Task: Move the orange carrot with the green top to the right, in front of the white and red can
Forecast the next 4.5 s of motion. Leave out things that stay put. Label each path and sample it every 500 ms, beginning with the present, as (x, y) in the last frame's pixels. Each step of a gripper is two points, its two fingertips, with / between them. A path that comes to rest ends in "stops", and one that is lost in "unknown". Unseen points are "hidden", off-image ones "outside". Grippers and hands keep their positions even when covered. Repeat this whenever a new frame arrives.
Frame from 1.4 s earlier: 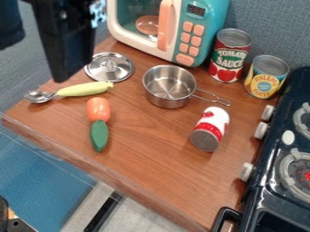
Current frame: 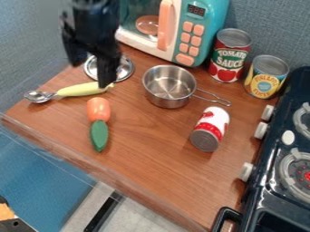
orange toy carrot with green top: (99, 122) (99, 122) (99, 122) (97, 121) (95, 122) (122, 106) (164, 120) (173, 147) (177, 157) (181, 162)
black robot gripper: (77, 64)/(105, 86) (76, 90)/(103, 106) (81, 107)/(107, 122) (86, 114)/(114, 128) (87, 118)/(110, 128) (119, 101)/(140, 117) (174, 114)/(184, 138) (184, 143)/(186, 168) (189, 153)/(188, 178) (193, 157)/(191, 182)

